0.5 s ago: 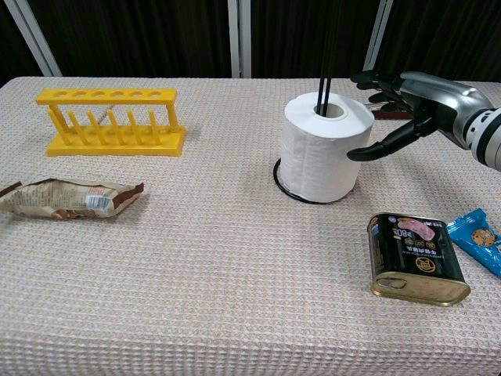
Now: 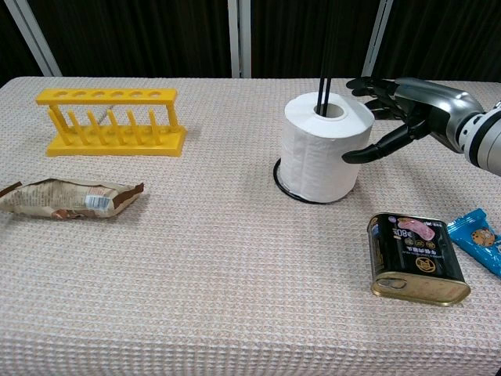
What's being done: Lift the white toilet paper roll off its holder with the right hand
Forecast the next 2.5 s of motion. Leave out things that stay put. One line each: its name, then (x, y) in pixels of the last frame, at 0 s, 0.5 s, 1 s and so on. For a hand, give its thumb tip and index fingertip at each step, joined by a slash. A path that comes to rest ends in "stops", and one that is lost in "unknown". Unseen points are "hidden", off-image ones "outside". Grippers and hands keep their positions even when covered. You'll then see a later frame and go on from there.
white toilet paper roll: (324, 147) (324, 147) (323, 129) (325, 60) hidden (465, 89)
black wire roll holder: (319, 132) (319, 132) (317, 131) (311, 127) (306, 128) (306, 128)
right robot hand: (343, 157)/(347, 84) (331, 150)/(336, 92) (327, 128)/(333, 76) (333, 62)/(344, 6) outside (479, 98)/(498, 39)

